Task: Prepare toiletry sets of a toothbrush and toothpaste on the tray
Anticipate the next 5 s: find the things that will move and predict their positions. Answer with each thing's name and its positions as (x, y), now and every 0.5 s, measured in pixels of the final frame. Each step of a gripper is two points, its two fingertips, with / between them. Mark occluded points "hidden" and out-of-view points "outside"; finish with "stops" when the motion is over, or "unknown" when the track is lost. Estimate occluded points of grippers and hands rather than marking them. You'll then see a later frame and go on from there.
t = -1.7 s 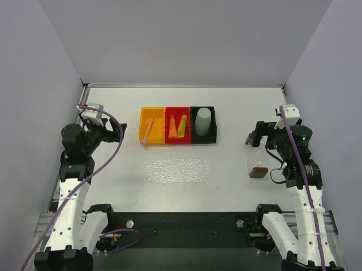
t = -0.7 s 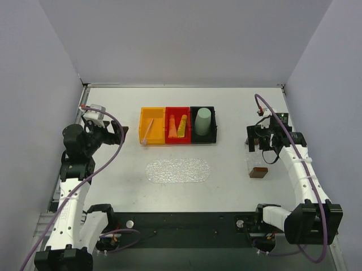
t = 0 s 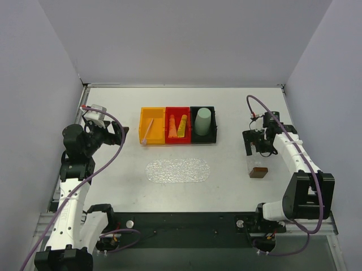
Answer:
clear holder with brown wooden ends: (255, 156) (256, 156) (256, 156) (245, 157) (226, 159) (207, 161) (187, 162) (175, 164) (173, 166) stops
robot's left gripper: (110, 122)/(128, 127) (110, 122)/(128, 127) (110, 122)/(128, 128) (110, 122)/(128, 128) (109, 122)/(127, 127) (97, 123)/(116, 125) (91, 125)/(110, 126) stops
robot's right gripper: (248, 155)/(269, 151) (247, 155)/(267, 152) (250, 153)/(265, 151) (250, 152)/(264, 148) (232, 156)/(241, 143) (204, 168)/(204, 152) (185, 169)/(182, 153) (175, 171)/(171, 156) (172, 173)/(169, 158) stops

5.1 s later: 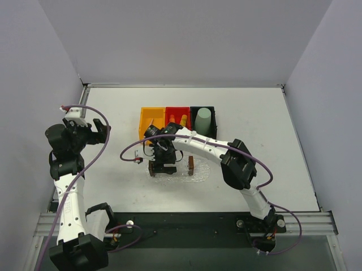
robot's right gripper: (170, 173)/(168, 158) (170, 174)/(167, 159) (169, 175)/(167, 159) (169, 174)/(167, 159) (170, 175)/(167, 157) (169, 173)/(167, 153) (176, 144)/(184, 124) (196, 116)/(212, 103) (195, 120)/(212, 109) (195, 121)/(210, 112) (197, 121)/(208, 114)

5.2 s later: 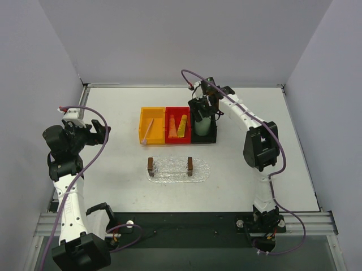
pale green cup: (203, 121) (203, 105) (189, 99) (174, 102) (172, 103) (173, 104) (175, 106) (182, 110) (200, 129) hidden (203, 153)
robot's left gripper: (91, 125)/(110, 127) (97, 122)/(114, 125) (142, 109)/(151, 117) (156, 106)/(161, 112) (161, 107)/(163, 110) (163, 110)/(163, 110) (165, 114)/(165, 114) (176, 116)/(176, 116) (195, 138)/(195, 138) (200, 150)/(200, 150) (201, 157)/(201, 157)
robot's right gripper: (197, 121)/(208, 114) (200, 103)/(212, 96) (188, 96)/(199, 90) (180, 97)/(187, 94) (179, 98)/(184, 96) (178, 102)/(182, 99) (187, 107)/(195, 100) (220, 104)/(232, 97) (239, 119)/(256, 114) (260, 126)/(280, 125) (269, 127)/(288, 129)

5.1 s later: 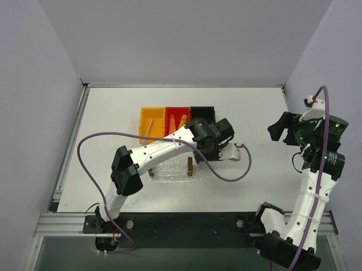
pale green cup: (203, 153) (203, 159) (203, 161) stops
robot's left gripper: (201, 160)/(201, 160) (201, 165)/(201, 165) (201, 166)/(201, 166) (202, 168)/(202, 168) stops
robot's right gripper: (269, 128)/(288, 129) (268, 130)/(285, 131) (268, 131)/(285, 133) (267, 132)/(284, 133) (267, 133)/(283, 135) (266, 133)/(283, 135) stops

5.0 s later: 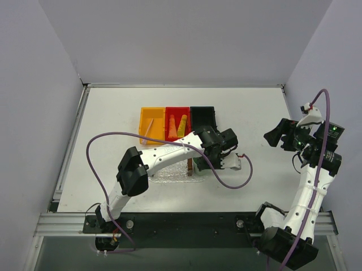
robot's left gripper: (201, 169)/(201, 169) (203, 165)/(203, 172) (203, 156)/(203, 174) (199, 126)/(205, 147) (157, 109)/(171, 123) (148, 114)/(163, 125) (146, 114)/(160, 123) (153, 113)/(165, 121) (172, 116)/(181, 124) (178, 123)/(186, 132) (178, 125)/(186, 134)
robot's right gripper: (265, 135)/(281, 137) (265, 135)/(281, 137) (265, 135)/(281, 137) (264, 134)/(279, 137) (245, 126)/(260, 125) (229, 127)/(244, 124) (226, 132)/(241, 127) (228, 135)/(243, 129) stops

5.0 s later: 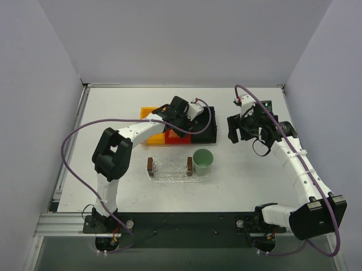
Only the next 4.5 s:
yellow toothpaste tube: (182, 126) hidden hidden hidden hidden (182, 124) (182, 123) (182, 122) (181, 120) (180, 119)
pale pink toothbrush: (148, 132) (148, 132) (148, 132) (148, 132) (148, 132) hidden hidden hidden hidden (152, 125)
robot's left gripper: (178, 125)/(186, 134) (179, 127)/(186, 135) (178, 127)/(185, 135) (178, 129)/(183, 136) (179, 130)/(181, 133) (181, 126)/(182, 127) (179, 125)/(180, 126) (176, 122)/(177, 123) (177, 120)/(178, 121) (175, 118)/(176, 119)
robot's right gripper: (229, 136)/(244, 130) (230, 136)/(244, 130) (230, 136)/(245, 131) (231, 136)/(245, 131) (231, 136)/(246, 131) (231, 136)/(245, 131) (231, 136)/(245, 131) (227, 141)/(241, 136) (217, 143)/(229, 138) (215, 136)/(226, 132)

